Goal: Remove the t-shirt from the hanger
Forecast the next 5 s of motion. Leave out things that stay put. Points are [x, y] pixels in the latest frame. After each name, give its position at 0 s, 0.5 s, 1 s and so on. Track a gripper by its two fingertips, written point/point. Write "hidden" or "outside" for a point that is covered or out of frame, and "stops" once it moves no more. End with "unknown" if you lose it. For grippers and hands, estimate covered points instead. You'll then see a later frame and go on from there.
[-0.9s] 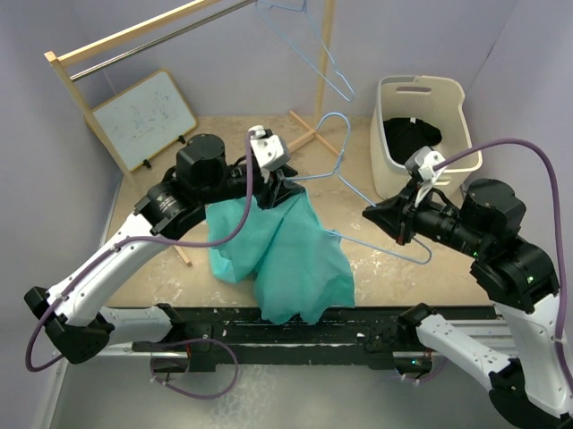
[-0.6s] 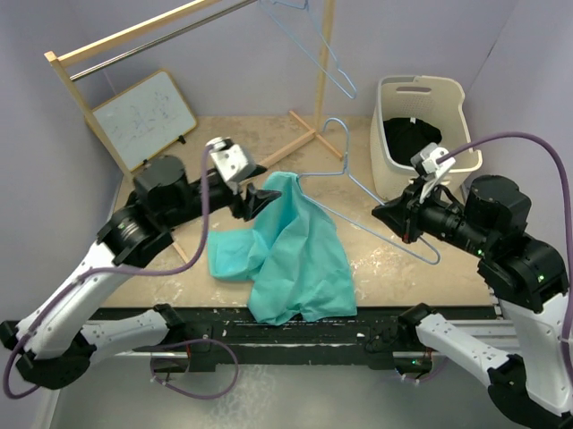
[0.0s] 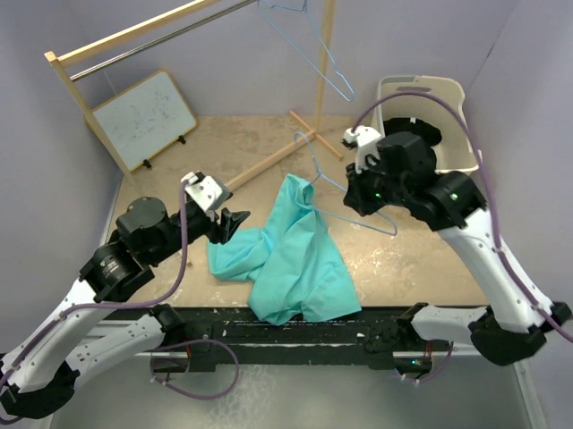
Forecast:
teal t-shirt: [286, 256] [286, 259] [286, 259] [286, 259] [286, 259] [286, 259] [284, 258] [277, 256] [326, 219] [392, 161] [416, 114]
light blue wire hanger: [338, 192] [334, 156] [302, 85] [272, 55] [266, 54] [265, 57] stops
robot's left gripper: [234, 193]/[249, 210] [233, 203]/[248, 218] [221, 203]/[238, 216] [216, 200]/[233, 212] stops
robot's right gripper: [347, 199]/[347, 199] [349, 168]/[349, 168] [316, 95]/[316, 95] [281, 59]/[281, 59] [275, 92]/[292, 84] [311, 158]/[342, 142] [282, 261]/[308, 252] [261, 256]/[288, 250] [310, 239]/[310, 239] [406, 126]/[406, 126] [451, 71]/[451, 71]

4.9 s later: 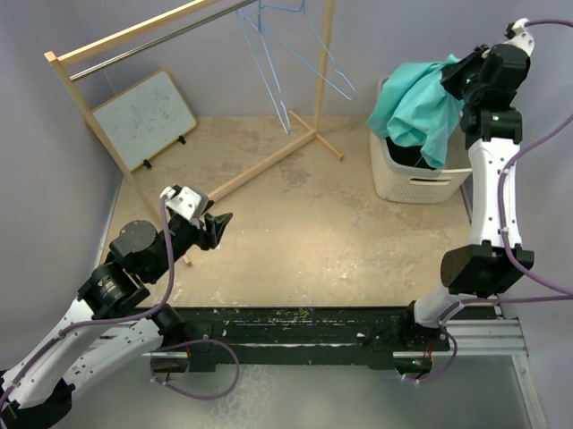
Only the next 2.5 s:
teal t-shirt: [417, 108] [414, 132] [444, 114] [448, 107] [440, 120] [432, 135]
robot's right gripper: [447, 69]/[447, 69] [439, 108]/[439, 108] [484, 82]/[484, 82] [480, 64]/[482, 67] [434, 90]/[455, 109] [393, 164]/[415, 168]

